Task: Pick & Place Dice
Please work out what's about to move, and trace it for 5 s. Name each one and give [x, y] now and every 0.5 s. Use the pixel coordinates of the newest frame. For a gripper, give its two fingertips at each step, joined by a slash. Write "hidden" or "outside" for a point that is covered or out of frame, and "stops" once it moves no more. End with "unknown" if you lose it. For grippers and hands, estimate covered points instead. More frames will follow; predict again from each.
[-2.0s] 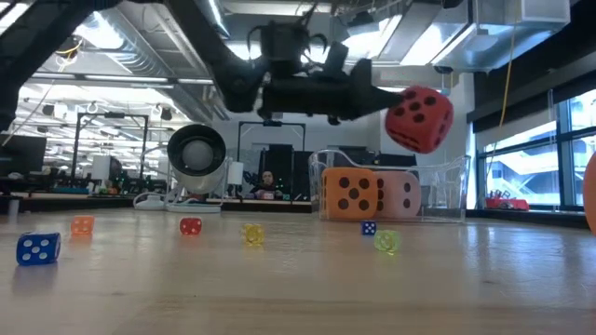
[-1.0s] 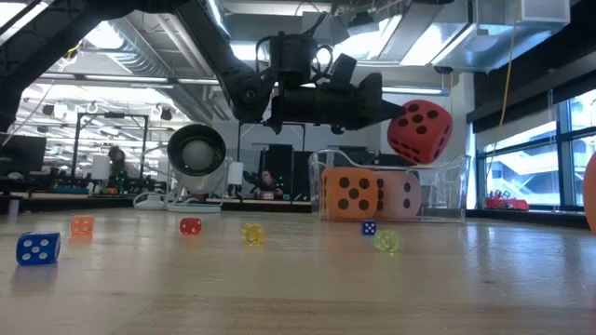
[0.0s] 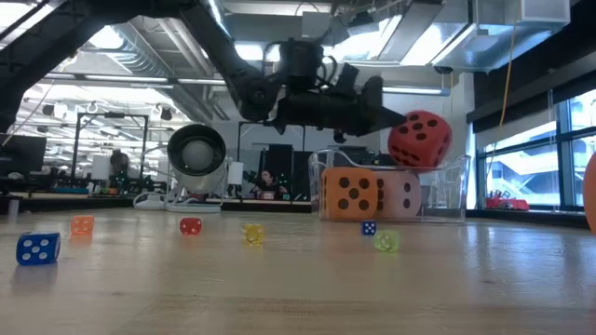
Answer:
large red die: [420, 141] [428, 147] [435, 152] [439, 156] stops
large orange die: [350, 194] [355, 194] [359, 194] stops
robot's left gripper: [399, 118]/[399, 118] [411, 133]/[411, 133] [413, 136]/[416, 135] [414, 120]/[420, 116] [401, 104]/[404, 99] [411, 44]/[412, 37] [314, 21]/[312, 14] outside outside outside outside

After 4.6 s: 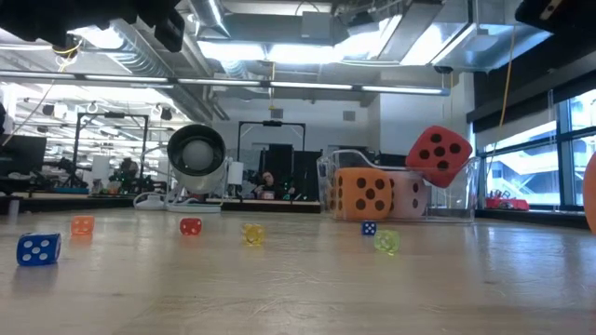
large orange die: [594, 194] [594, 194] [594, 194] [594, 194] [594, 194] hidden hidden [592, 110] [539, 103] [449, 92] [360, 81]
robot's right gripper: outside outside outside/[573, 99] outside/[573, 103] outside outside outside outside outside outside [346, 46]/[350, 50]

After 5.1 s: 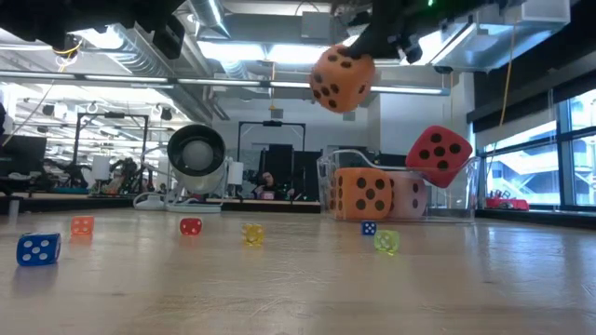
large orange die: [342, 79] [335, 124] [343, 143] [350, 149] [352, 148] [351, 150] [348, 154] stops
robot's left gripper: outside outside outside outside outside outside outside outside outside [203, 19]/[200, 12] [211, 14]/[208, 8]
robot's right gripper: [344, 54]/[348, 57] [330, 108]/[335, 108] [340, 125]/[344, 125] [347, 132]/[350, 130] [345, 133]/[352, 129] [340, 127]/[347, 125] [339, 107]/[346, 107] [332, 94]/[340, 97] [314, 19]/[314, 37] outside [356, 37]/[344, 66]

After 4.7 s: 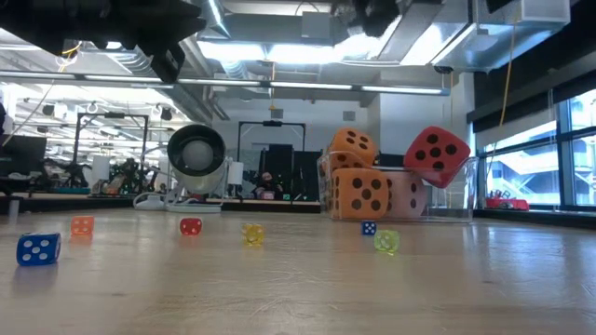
robot's left gripper: [207, 24]/[204, 17] [211, 13]/[208, 7] stops
robot's right gripper: outside [362, 95]/[351, 117] [361, 163]/[356, 169] [361, 172]/[359, 174] [356, 171]/[358, 173] [357, 194]/[360, 195] [364, 238]/[364, 235] [368, 239]/[367, 238] [365, 160]/[364, 161] [387, 105]/[389, 102] [384, 128]/[386, 124]

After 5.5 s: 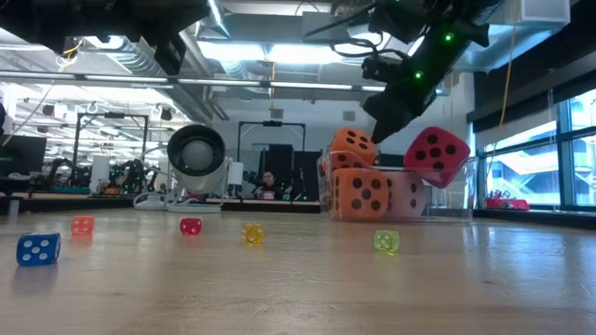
small blue die: hidden hidden hidden hidden hidden hidden hidden hidden [425, 172] [453, 216] [453, 216]
robot's left gripper: [210, 10]/[209, 7] [210, 9]/[209, 7] [210, 9]/[209, 7] [210, 5]/[209, 2] [210, 5]/[209, 2] [210, 5]/[209, 2] [209, 3]/[208, 0] [209, 2]/outside stops
robot's right gripper: [371, 141]/[377, 137] [369, 143]/[377, 139] [366, 151]/[374, 151] [365, 153]/[374, 154] [366, 154]/[375, 154] [357, 138]/[365, 139] [383, 141]/[387, 140] [396, 145]/[400, 141] [410, 147]/[412, 141] [378, 138]/[384, 136] [311, 31]/[309, 50]

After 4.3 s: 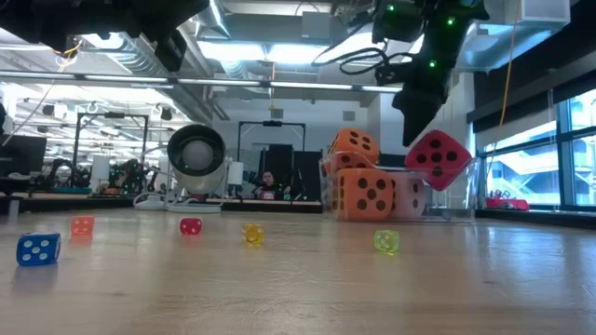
small green die: [386, 241] [386, 241] [386, 241] [386, 241] [386, 241] [386, 241] [384, 241] [382, 241] [376, 209] [366, 131] [364, 84]
robot's right gripper: [403, 145]/[407, 140] [321, 83]/[325, 93] outside [365, 98]/[342, 114] [387, 216]/[370, 212] [391, 217]/[373, 214] [393, 251]/[376, 244] [385, 248]/[379, 245] [373, 223]/[368, 220] [367, 122]/[365, 119] [359, 93]/[361, 89]

